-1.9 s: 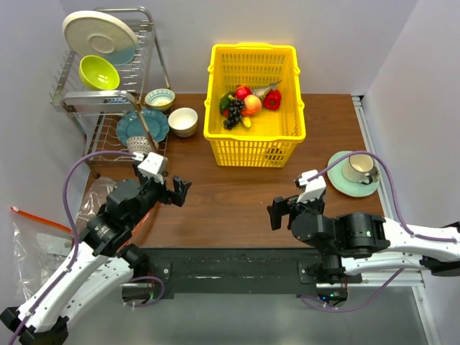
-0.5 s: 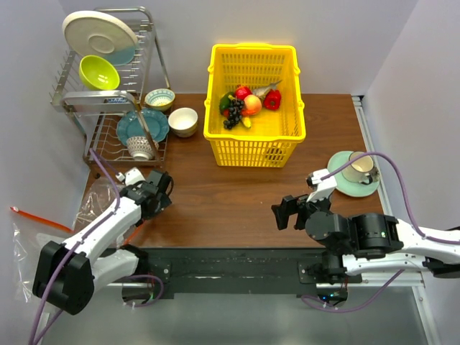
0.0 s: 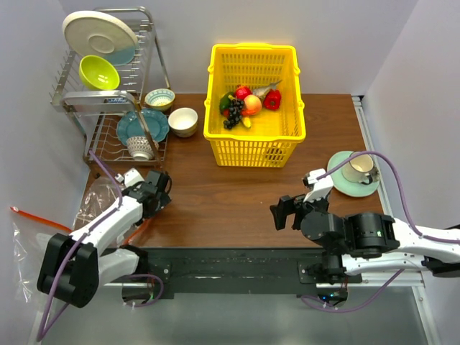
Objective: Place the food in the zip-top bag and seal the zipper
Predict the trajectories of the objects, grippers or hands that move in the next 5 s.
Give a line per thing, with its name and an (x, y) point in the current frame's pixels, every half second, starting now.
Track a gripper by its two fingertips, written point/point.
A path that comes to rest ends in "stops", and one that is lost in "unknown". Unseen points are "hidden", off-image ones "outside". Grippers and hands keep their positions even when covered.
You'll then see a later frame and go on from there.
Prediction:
clear zip-top bag with orange zipper: (111, 212) (119, 226) (145, 212) (156, 207) (157, 207) (158, 206) (162, 209) (169, 214) (174, 216) (176, 218) (178, 217)
robot's left gripper: (139, 217)/(159, 202) (150, 213)/(150, 213) (167, 197)/(167, 197) (178, 189)/(178, 189) (178, 188)/(178, 188) (178, 187)/(178, 187) (172, 193)/(185, 179) (163, 181)/(183, 176) (170, 186)/(186, 184) (171, 183)/(177, 181) (172, 182)/(172, 182)
robot's right gripper: (270, 206)/(298, 197) (273, 205)/(301, 197) (247, 220)/(272, 207) (201, 229)/(220, 215) (188, 215)/(201, 207) (183, 210)/(194, 205) (188, 204)/(188, 204) (198, 202)/(198, 202) (197, 204)/(197, 204) (196, 205)/(196, 205) (199, 204)/(199, 204)

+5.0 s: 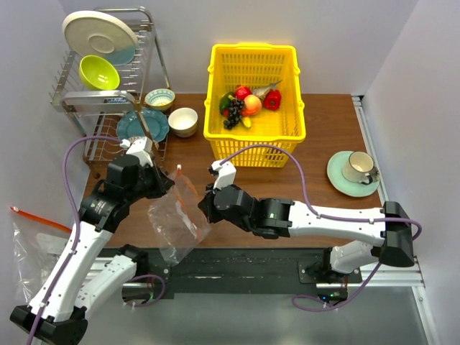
clear zip-top bag with orange zipper: (178, 217) (178, 217) (179, 217) (180, 217) (186, 216) (195, 217) (210, 207) (217, 202) (213, 201) (206, 204) (196, 215)
robot's left gripper: (173, 182)/(173, 182) (172, 184)/(180, 183) (171, 188)/(184, 187) (185, 192)/(185, 192) (190, 190)/(190, 190) (194, 186)/(198, 187) (213, 189)/(227, 193) (219, 187)/(224, 188) (214, 185)/(214, 185) (201, 186)/(201, 186) (201, 203)/(201, 203)
robot's right gripper: (200, 204)/(200, 204) (201, 204)/(201, 204) (200, 204)/(200, 204) (200, 204)/(201, 204) (201, 204)/(211, 199) (211, 195)/(211, 195) (231, 191)/(231, 191) (235, 189)/(235, 189) (241, 194)/(241, 194) (241, 206)/(243, 206) (223, 219)/(234, 216)

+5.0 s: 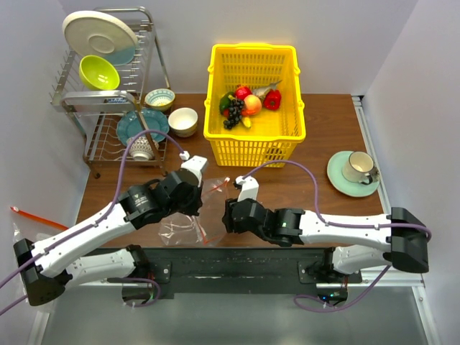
clear zip-top bag with orange zipper: (195, 216) (197, 211) (196, 205) (196, 200) (197, 198) (199, 199) (200, 201) (198, 202) (196, 204) (196, 204) (204, 201)
bunch of dark grapes: (234, 114) (234, 114) (234, 114) (234, 114) (234, 114) (234, 114) (234, 114) (234, 112) (239, 87) (240, 89) (239, 145)
robot's left gripper: (201, 203)/(201, 203) (201, 198)/(201, 198) (202, 194)/(202, 194) (202, 191)/(202, 191) (203, 192)/(203, 192) (205, 194)/(205, 194) (206, 195)/(206, 195) (205, 195)/(205, 195) (202, 196)/(202, 196) (201, 196)/(201, 196) (209, 188)/(209, 188)
robot's right gripper: (223, 219)/(234, 215) (222, 222)/(236, 217) (220, 214)/(239, 204) (242, 179)/(267, 171) (249, 131)/(274, 126) (247, 110)/(267, 109) (229, 113)/(249, 117) (232, 105)/(235, 106) (235, 89)/(237, 90) (241, 87)/(243, 87) (237, 155)/(238, 154)

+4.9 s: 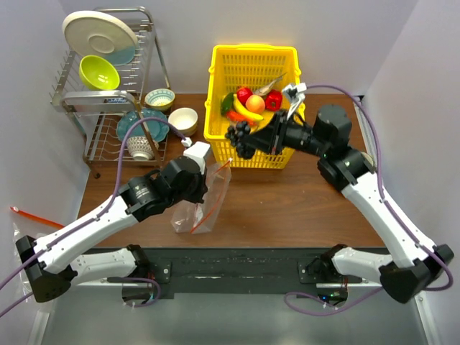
clear zip-top bag with orange zipper: (202, 201) (211, 204) (208, 203) (216, 206) (214, 205) (211, 192) (206, 184) (204, 195) (206, 193) (207, 190) (205, 198)
bunch of dark grapes: (241, 139) (232, 168) (232, 175) (231, 169) (230, 181) (230, 194) (221, 210) (229, 217) (231, 218) (223, 219) (236, 219)
robot's left gripper: (206, 188)/(206, 188) (217, 188)/(217, 188) (220, 189)/(220, 189) (222, 192)/(222, 192) (222, 190)/(222, 190) (218, 178)/(218, 178) (218, 180)/(218, 180) (218, 188)/(218, 188) stops
robot's right gripper: (242, 139)/(243, 139) (233, 174)/(234, 173) (234, 176)/(235, 175) (234, 170)/(234, 169) (233, 182)/(234, 182) (236, 193)/(238, 191) (239, 188)/(248, 183) (248, 215)/(261, 210) (258, 222)/(267, 221) (244, 227)/(244, 227) (213, 196)/(214, 195)

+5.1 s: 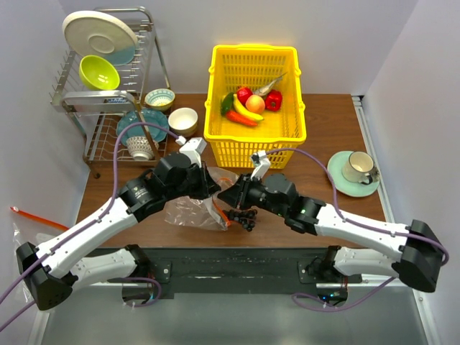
clear zip-top bag with orange zipper: (203, 202) (207, 188) (206, 190) (206, 189) (206, 189) (206, 190) (208, 192) (223, 206) (220, 201) (183, 186) (197, 204)
bunch of dark grapes: (242, 218) (224, 218) (233, 218) (227, 218) (229, 217) (230, 217) (234, 221) (228, 223) (220, 218) (171, 196) (190, 218)
robot's left gripper: (219, 187)/(219, 187) (220, 188)/(220, 188) (222, 185)/(222, 185) (224, 186)/(224, 186) (224, 186)/(224, 186) (224, 185)/(224, 185) (215, 184)/(215, 184) (210, 183)/(210, 183) (206, 183)/(206, 183) (183, 166)/(183, 166) (195, 191)/(195, 191)
robot's right gripper: (218, 195)/(221, 194) (245, 197)/(253, 194) (239, 212)/(254, 203) (230, 210)/(244, 201) (232, 202)/(235, 200) (232, 201)/(232, 201) (243, 205)/(243, 205) (246, 216)/(246, 216) (239, 196)/(239, 196) (206, 187)/(210, 187) (224, 172)/(235, 169)

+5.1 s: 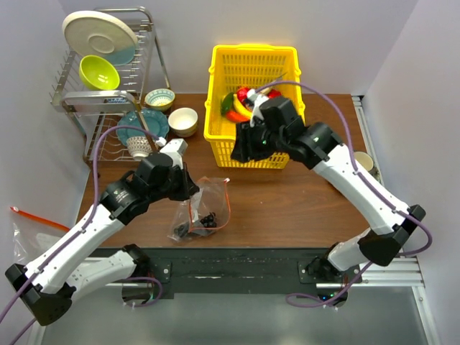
dark red round fruit: hidden (274, 153) (274, 153) (272, 153) (267, 150) (263, 143) (250, 150) (229, 194) (217, 210) (209, 208) (198, 197)
robot's right gripper: (233, 156)/(244, 153) (252, 121)/(266, 118) (261, 143)/(279, 136) (266, 154)/(282, 147) (270, 156)/(282, 150) (262, 126)/(276, 123) (243, 147)/(254, 142) (220, 209)/(228, 202) (209, 208)/(222, 200) (213, 194)/(233, 183) (232, 131)/(259, 125)

